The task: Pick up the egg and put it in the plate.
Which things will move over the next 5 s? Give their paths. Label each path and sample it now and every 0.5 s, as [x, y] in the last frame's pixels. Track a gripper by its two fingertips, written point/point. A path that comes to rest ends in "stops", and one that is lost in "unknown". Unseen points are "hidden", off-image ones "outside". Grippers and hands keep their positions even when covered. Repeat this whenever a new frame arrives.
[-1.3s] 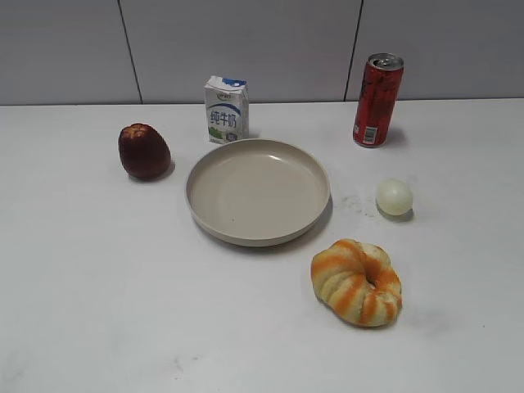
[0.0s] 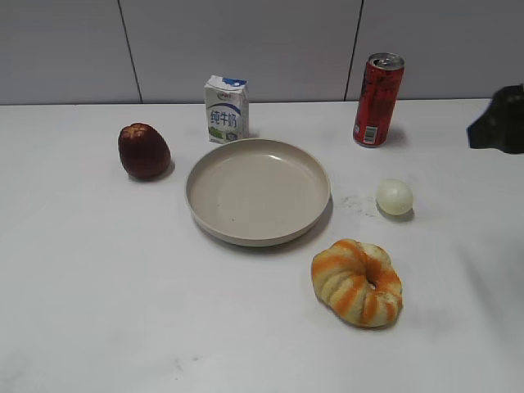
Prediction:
white egg: [395, 197] [394, 193] [393, 189] [384, 186] [343, 191] [302, 195] [267, 199] stops
robot's right gripper: [475, 133]/outside [383, 163]/[427, 159] [377, 201]/[409, 199] [353, 168]/[383, 167] [239, 134]/[269, 128] [244, 199]/[270, 190] [253, 177]/[291, 164] [400, 25]/[454, 21] outside outside outside

